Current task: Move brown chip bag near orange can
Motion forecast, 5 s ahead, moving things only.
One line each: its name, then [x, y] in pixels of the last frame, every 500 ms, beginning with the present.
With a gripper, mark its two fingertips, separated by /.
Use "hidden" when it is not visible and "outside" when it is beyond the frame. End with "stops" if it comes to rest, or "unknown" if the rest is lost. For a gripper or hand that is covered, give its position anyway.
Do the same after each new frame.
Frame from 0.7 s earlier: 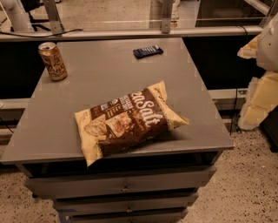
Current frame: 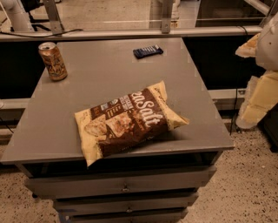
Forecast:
brown chip bag: [126, 122] [126, 122] [126, 122] [126, 122] [126, 122] [125, 122] [124, 118] [132, 93] [140, 68] [139, 65] [134, 53]
robot gripper: [239, 125]/[236, 53] [208, 126]/[208, 58] [177, 127]/[181, 64] [159, 132]/[163, 73] [149, 131]/[153, 82] [141, 127]/[146, 92] [139, 119]/[145, 94] [146, 91]/[151, 68] [152, 63]/[158, 41] [152, 60]/[157, 39] [145, 49]/[151, 30]

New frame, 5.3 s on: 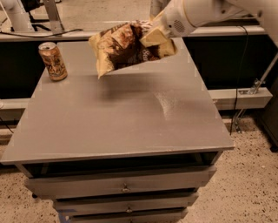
brown chip bag: [129, 45] [122, 43] [113, 46] [105, 50] [96, 54] [89, 57] [88, 60] stops
orange can: [53, 61] [53, 61] [53, 61] [51, 62] [50, 62] [48, 62] [45, 62] stops
robot gripper: [141, 41]/[147, 25] [131, 39]/[137, 24] [120, 41]/[128, 27] [112, 45]/[119, 31] [103, 49]/[111, 35] [96, 53]/[105, 38] [93, 58]/[103, 43] [92, 65]/[103, 44] [93, 74]/[109, 40] [98, 79]/[121, 36] [121, 90]/[141, 41]

